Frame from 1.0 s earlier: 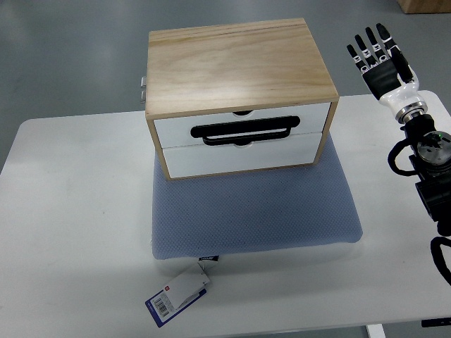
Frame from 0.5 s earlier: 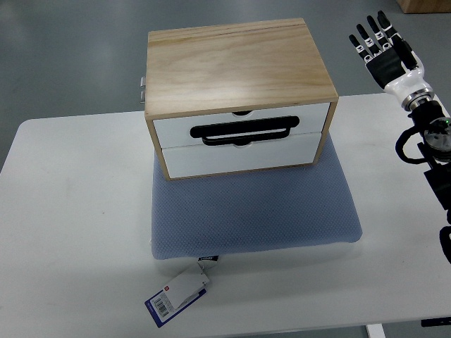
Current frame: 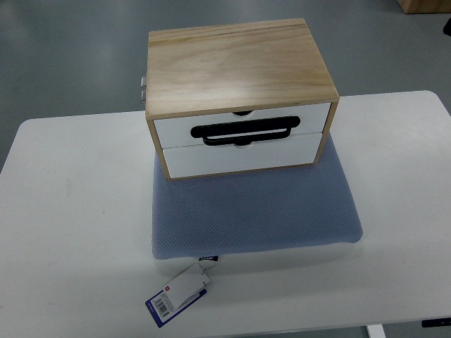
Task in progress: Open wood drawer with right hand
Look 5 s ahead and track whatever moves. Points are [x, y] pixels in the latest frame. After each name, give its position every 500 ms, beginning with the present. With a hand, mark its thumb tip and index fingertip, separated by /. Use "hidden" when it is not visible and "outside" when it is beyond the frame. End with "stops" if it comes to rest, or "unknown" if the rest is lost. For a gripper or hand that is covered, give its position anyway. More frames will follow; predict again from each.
white-fronted wooden drawer with black handle: [243, 127] [243, 127] [243, 127] [243, 127] [243, 127] [244, 132] [246, 141] [248, 147] [250, 152] stops
right robot hand: outside [234, 80]/[212, 43] [220, 159]/[188, 116] [241, 170]/[216, 130] [254, 174]/[230, 137] [262, 185]/[235, 151] [266, 202]/[233, 169] [271, 207]/[231, 175] [277, 205]/[231, 171] [276, 146]/[228, 107] [290, 7]/[257, 0]

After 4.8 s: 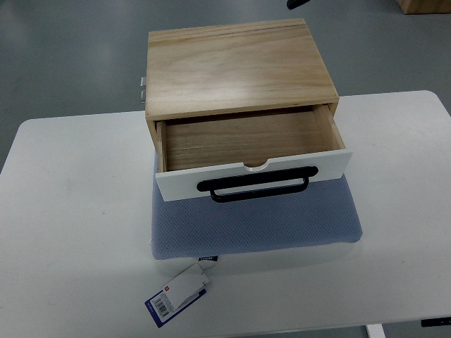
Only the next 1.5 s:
right robot hand: [290, 7]/[257, 0] outside [399, 26]/[383, 3] [395, 31]/[380, 8]

